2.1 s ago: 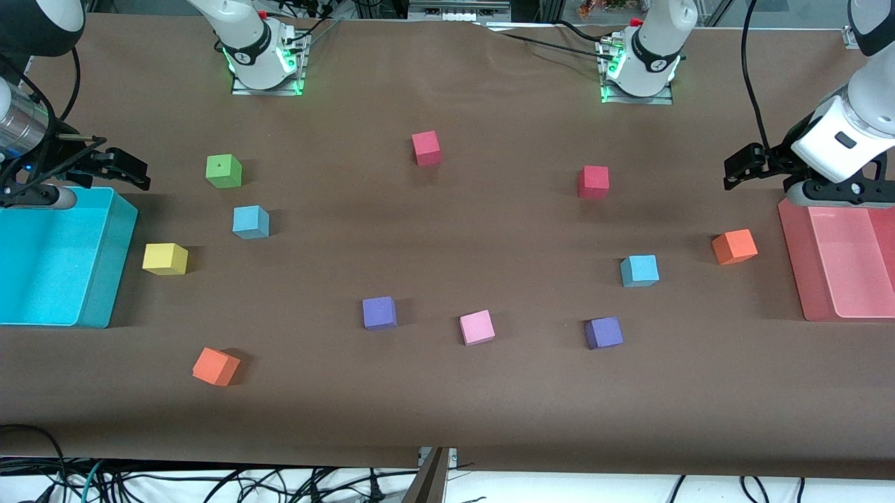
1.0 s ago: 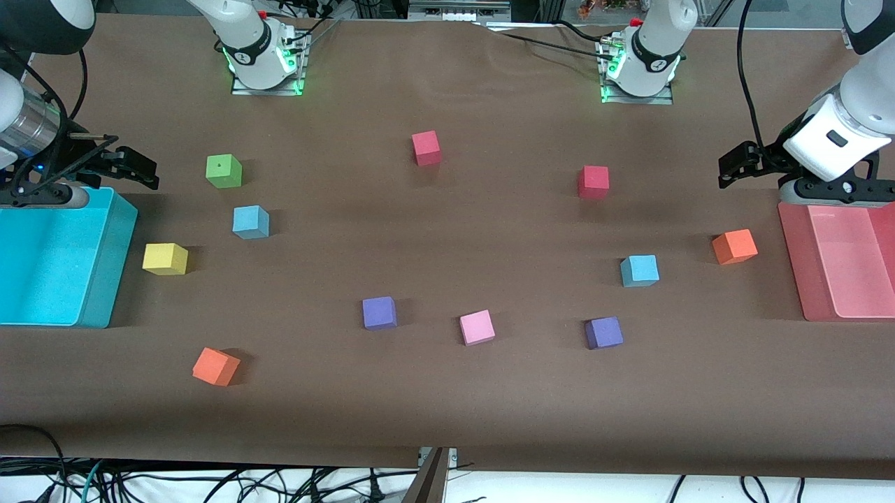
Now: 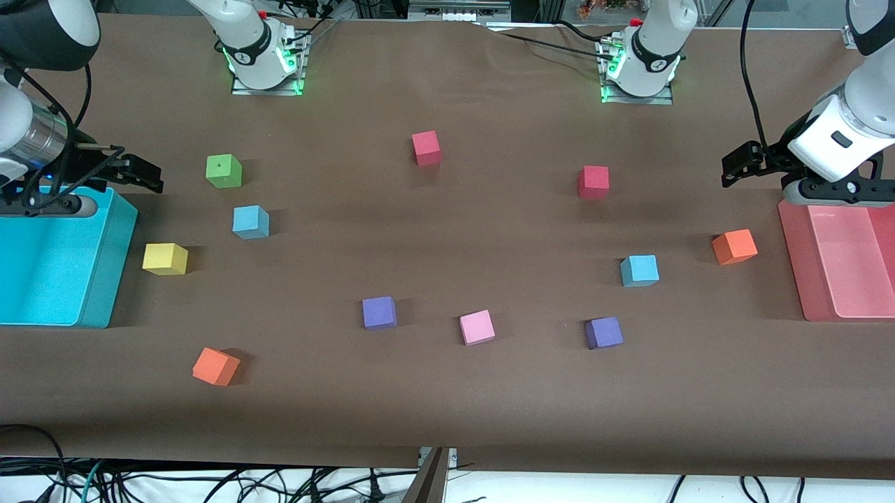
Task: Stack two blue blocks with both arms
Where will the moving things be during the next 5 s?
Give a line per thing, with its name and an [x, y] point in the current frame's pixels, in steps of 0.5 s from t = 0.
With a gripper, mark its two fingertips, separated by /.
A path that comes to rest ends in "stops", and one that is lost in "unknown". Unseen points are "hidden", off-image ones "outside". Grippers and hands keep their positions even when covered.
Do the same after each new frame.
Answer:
light blue block: [250, 222] [250, 222] [250, 222] [251, 222] [251, 223] [256, 224] [304, 228] [401, 237] [444, 241] stops
robot's left gripper: [726, 182]/[780, 183] [725, 181]/[779, 183] [723, 181]/[778, 183] [721, 182]/[775, 184] [715, 184]/[769, 187] [715, 184]/[769, 187] [714, 184]/[768, 187] [712, 197]/[764, 199] [705, 212]/[755, 213] [681, 244]/[727, 245] [640, 271]/[680, 272]
robot's right gripper: [108, 188]/[160, 188] [147, 189]/[193, 187] [197, 215]/[237, 212] [226, 225]/[262, 221] [235, 226]/[269, 223] [240, 227]/[262, 224] [284, 226]/[309, 225] [395, 233]/[418, 234] [437, 245]/[459, 246] [432, 246]/[467, 246] [416, 246]/[457, 245]

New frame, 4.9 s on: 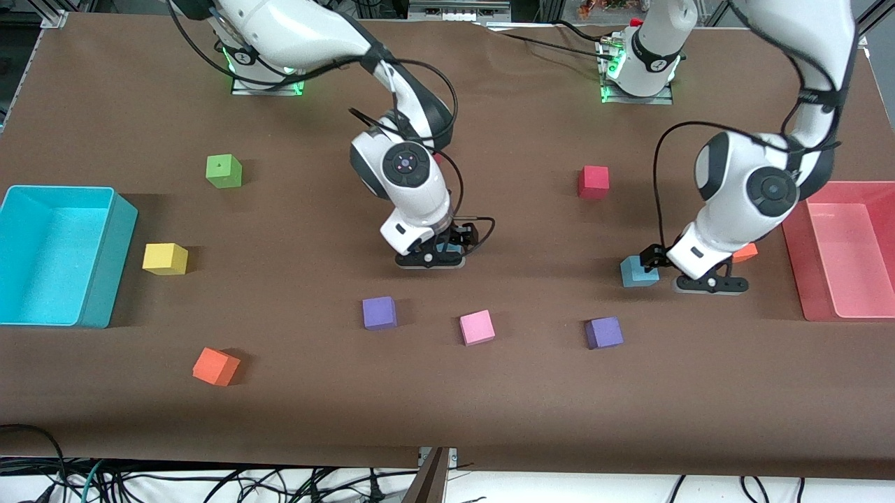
light blue block: [639, 271] [639, 271] [630, 271] [643, 268] [596, 257] [506, 251] hidden hidden hidden hidden [447, 229]
robot's left gripper: [646, 269]/[687, 270] [625, 270]/[662, 270] [617, 269]/[640, 268] [629, 264]/[655, 265] [582, 249]/[610, 250] [493, 246]/[521, 244] [443, 245]/[469, 242] [438, 246]/[463, 244] [437, 240]/[462, 238] [435, 230]/[459, 228] [428, 228]/[464, 225]
robot's right gripper: [424, 249]/[463, 248] [376, 224]/[419, 215] [393, 229]/[427, 210] [397, 242]/[421, 215] [415, 249]/[431, 217] [419, 254]/[432, 220] stops

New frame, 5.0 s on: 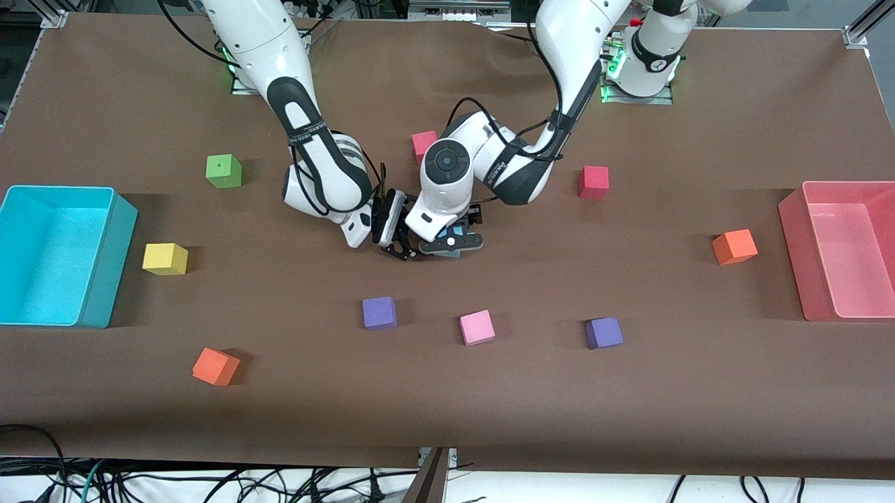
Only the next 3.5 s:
robot's left gripper: [428, 228]/[464, 225] [458, 248]/[498, 241] [595, 220]/[641, 215] [692, 179]/[745, 176] [726, 179]/[780, 177] stops
robot's right gripper: [425, 252]/[436, 219] [425, 251]/[436, 217] [397, 234]/[411, 201] [373, 212]/[391, 184] [333, 193]/[351, 169] [248, 196]/[279, 176] [151, 208]/[199, 193] [76, 172]/[131, 170]

